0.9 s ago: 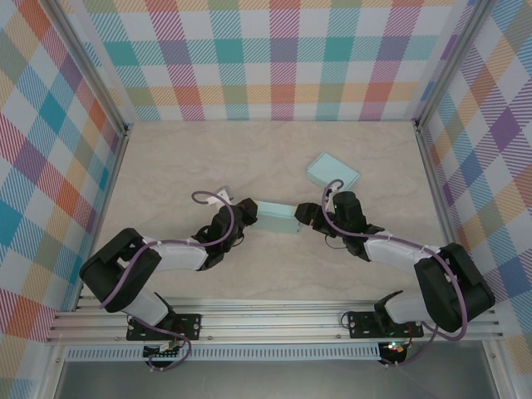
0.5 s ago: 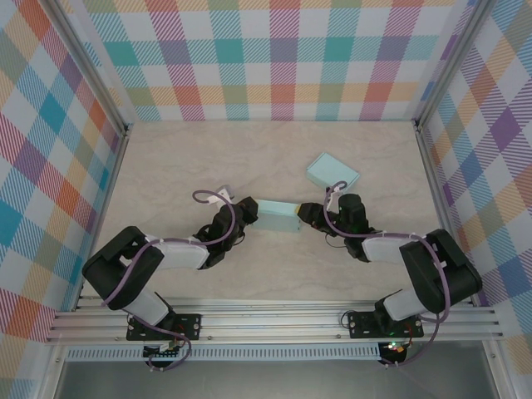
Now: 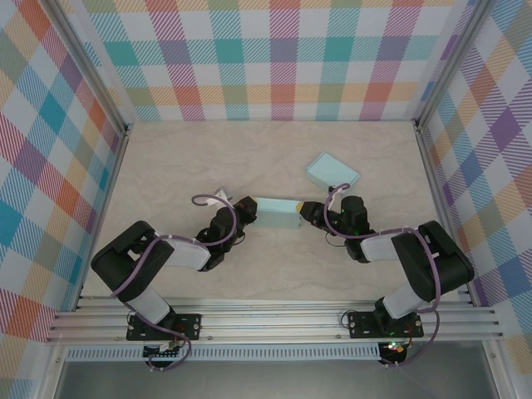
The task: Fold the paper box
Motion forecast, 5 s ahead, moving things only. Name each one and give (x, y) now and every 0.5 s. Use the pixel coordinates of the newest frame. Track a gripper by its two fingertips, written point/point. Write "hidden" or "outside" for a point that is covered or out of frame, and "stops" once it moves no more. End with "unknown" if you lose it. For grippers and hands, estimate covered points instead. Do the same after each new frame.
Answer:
light blue paper box: (277, 213) (277, 212) (277, 212) (277, 212) (276, 215) (275, 217) (275, 217) (275, 213) (275, 196) (275, 188) (274, 188)
robot's left gripper: (251, 203)/(251, 202) (248, 205)/(250, 202) (250, 203)/(251, 202) (249, 204)/(252, 202) (232, 209)/(247, 205) (243, 191)/(265, 203) (259, 203)/(272, 226) (263, 208)/(268, 221) (264, 191)/(266, 201) (265, 188)/(268, 213) (222, 164)/(247, 185)
robot's right gripper: (299, 208)/(302, 210) (300, 207)/(303, 209) (300, 207)/(302, 208) (300, 206)/(302, 207) (294, 207)/(305, 212) (300, 186)/(323, 193) (331, 193)/(358, 201) (332, 196)/(360, 205) (339, 195)/(368, 204) (340, 196)/(369, 206) (343, 201)/(375, 203)

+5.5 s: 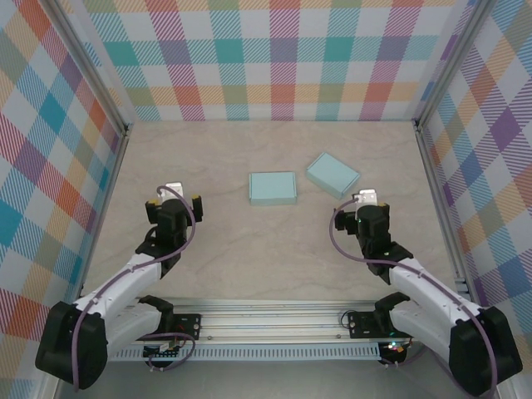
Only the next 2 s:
robot's left gripper: (158, 200)/(190, 197) (173, 204)/(202, 205) (167, 199)/(196, 197) stops
robot's right gripper: (342, 207)/(374, 205) (349, 197)/(380, 195) (350, 196)/(380, 194) (345, 202)/(373, 198) (352, 188)/(379, 188)

